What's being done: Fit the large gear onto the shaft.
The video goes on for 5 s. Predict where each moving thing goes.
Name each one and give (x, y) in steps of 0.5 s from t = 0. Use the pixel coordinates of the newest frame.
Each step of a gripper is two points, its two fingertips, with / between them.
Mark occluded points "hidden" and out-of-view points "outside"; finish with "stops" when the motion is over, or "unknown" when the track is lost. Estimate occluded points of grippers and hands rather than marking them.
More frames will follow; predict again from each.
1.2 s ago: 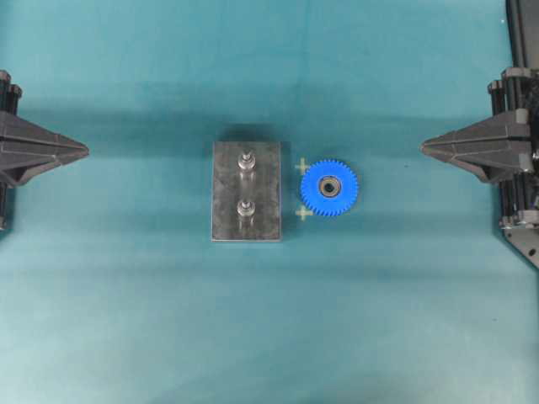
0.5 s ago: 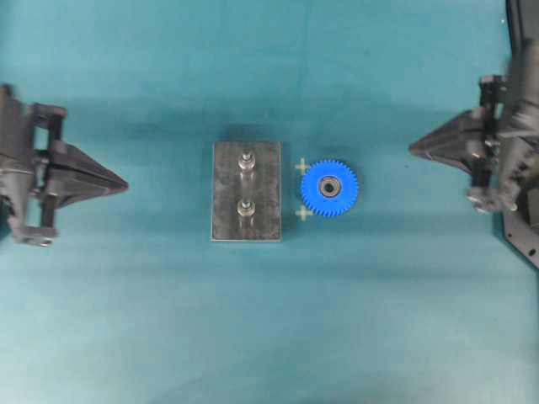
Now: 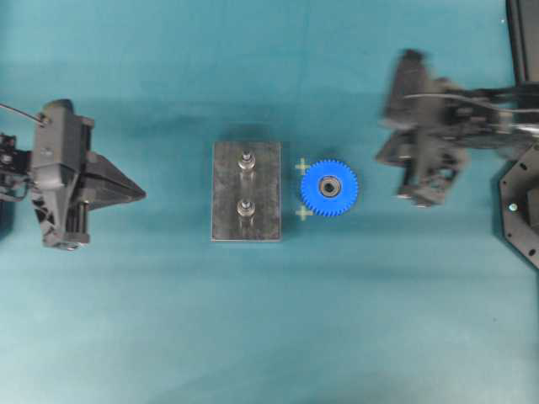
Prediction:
large blue gear: (329, 188) (329, 188) (329, 188) (329, 188) (329, 188) (314, 174) (290, 165) (264, 157) (244, 151) (247, 155) (247, 157)
robot's right gripper: (376, 161)/(377, 159) (336, 190)/(346, 144) (331, 191)/(340, 146) (327, 191)/(337, 147) (330, 183)/(335, 160) (318, 170)/(324, 146) (266, 147)/(272, 122) (249, 145)/(255, 120) (244, 146)/(251, 121) (247, 148)/(254, 123) (245, 157)/(256, 115)

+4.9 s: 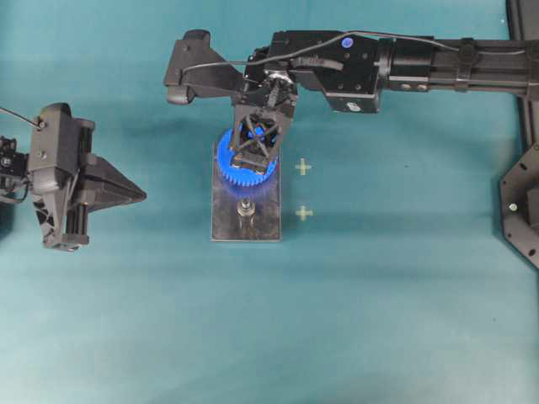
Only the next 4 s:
robot's left gripper: (142, 195)/(142, 197) (136, 194)/(136, 196) (135, 194)/(135, 196) (135, 194)/(135, 196) (134, 193)/(134, 195) stops
robot's right gripper: (246, 155)/(256, 117) (243, 161)/(253, 119) (236, 178)/(243, 136) (237, 170)/(244, 128) (240, 158)/(246, 116) (241, 173)/(246, 131) (249, 173)/(256, 132) (240, 162)/(247, 119) (257, 173)/(262, 129)

